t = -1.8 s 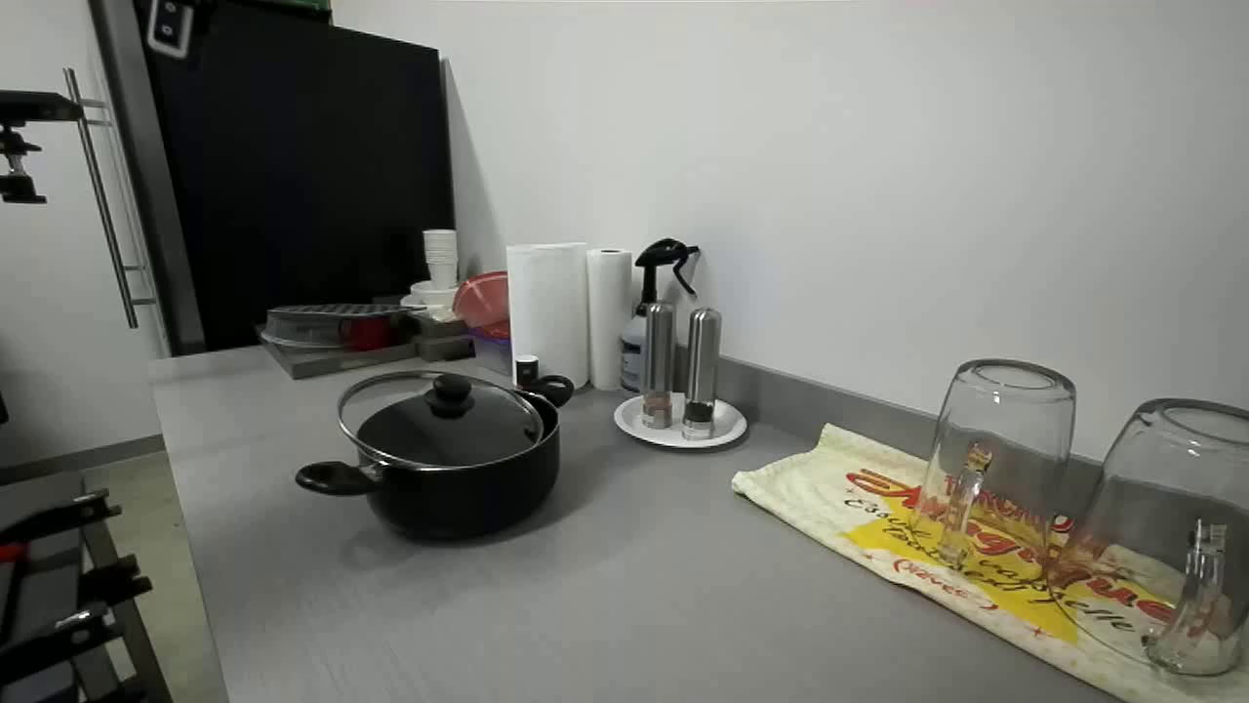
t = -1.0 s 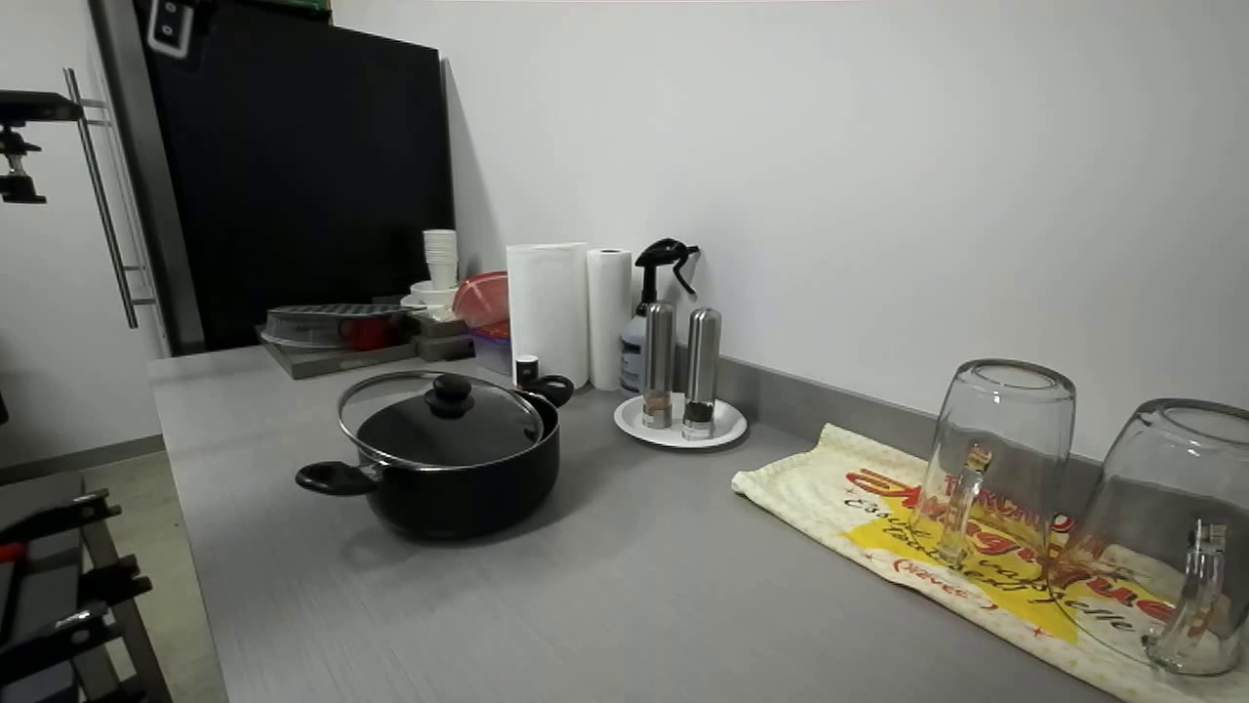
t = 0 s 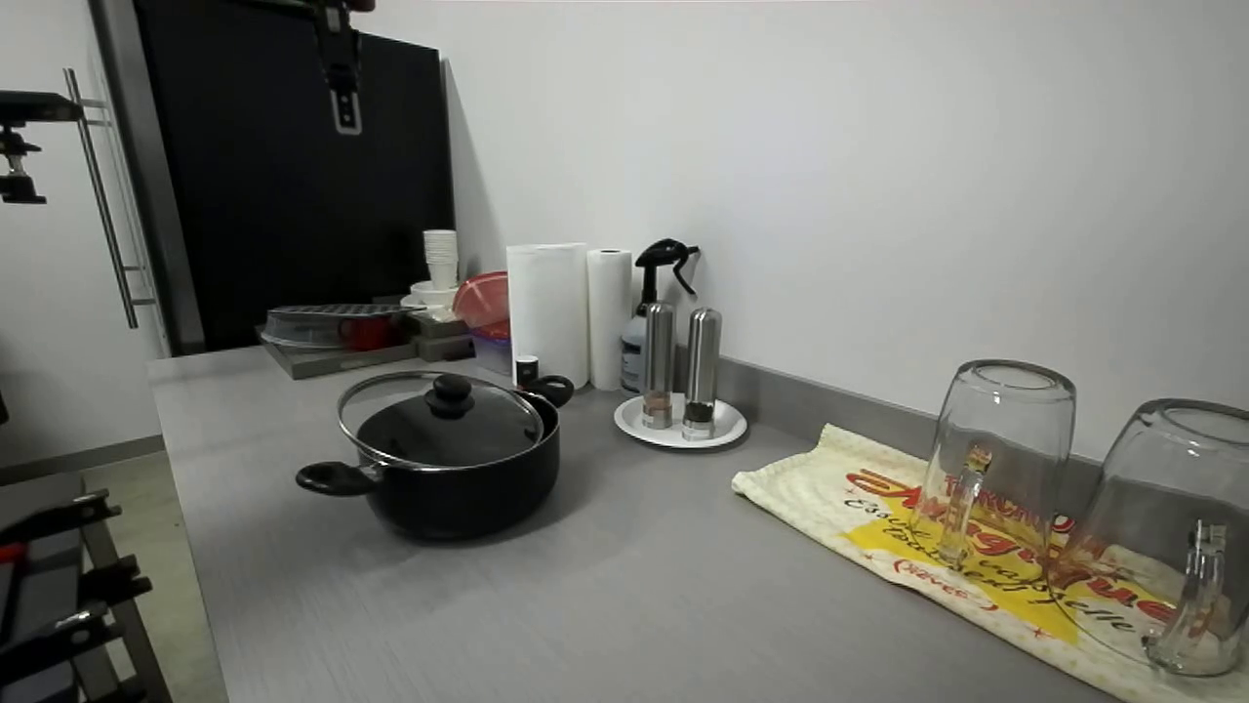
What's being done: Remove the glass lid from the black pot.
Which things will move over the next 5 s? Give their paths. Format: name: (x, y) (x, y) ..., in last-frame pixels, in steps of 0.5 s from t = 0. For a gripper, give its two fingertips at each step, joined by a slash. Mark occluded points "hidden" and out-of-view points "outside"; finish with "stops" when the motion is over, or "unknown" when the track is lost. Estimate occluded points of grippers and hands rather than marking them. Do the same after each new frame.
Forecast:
gripper: (355, 134)/(358, 131) (419, 211)/(429, 201) (419, 202)/(428, 193) (466, 227)/(474, 215) (470, 297)/(481, 287) (444, 345)/(459, 335) (430, 360)/(444, 348) (444, 374)/(458, 360) (468, 385)/(481, 370) (470, 390)/(486, 377) (454, 387)/(471, 377)

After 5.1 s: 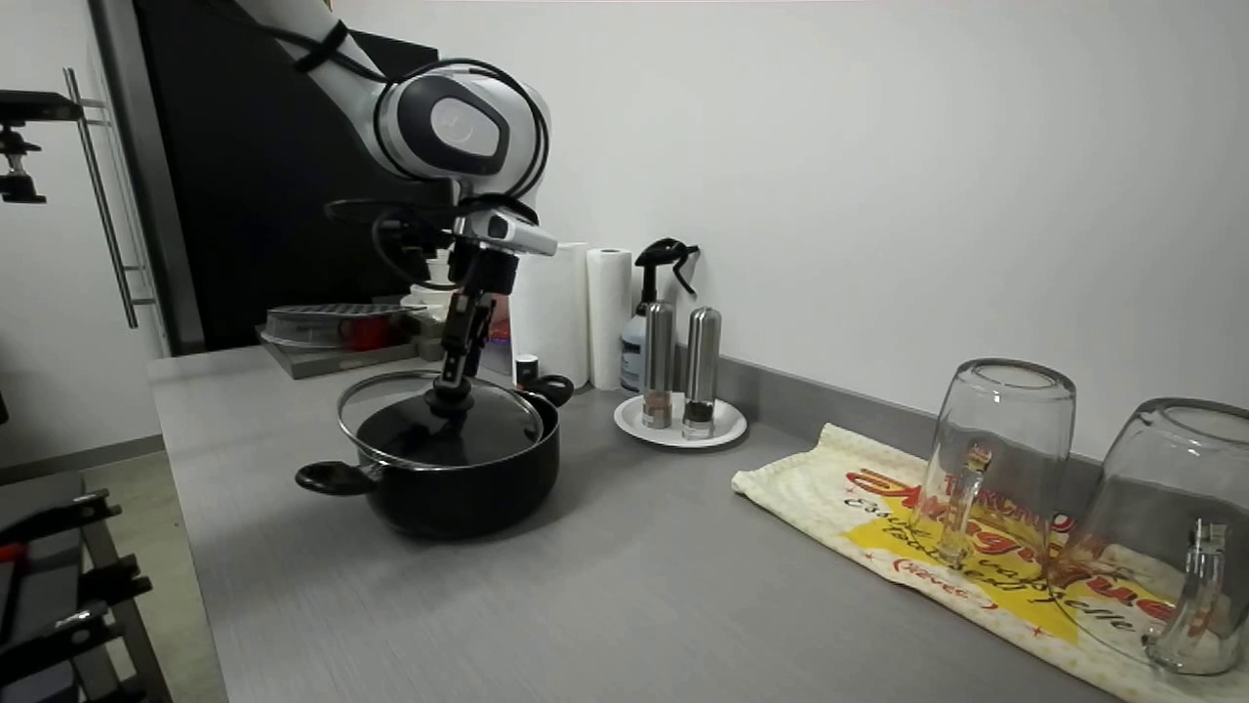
glass lid with black knob: (441, 416) (441, 416) (441, 416) (437, 420) (439, 420) (443, 391) (421, 358) (392, 341) (358, 350) (326, 387) (299, 397)
gripper: (450, 388)/(467, 379) (443, 389)/(461, 380) (430, 393)/(449, 384) (431, 396)/(442, 390) (432, 395)/(442, 390) (435, 369)/(444, 363) (419, 337)/(424, 332) (387, 313)/(386, 307) (359, 330)/(350, 325) (327, 371)/(313, 367) (301, 378)/(284, 375)

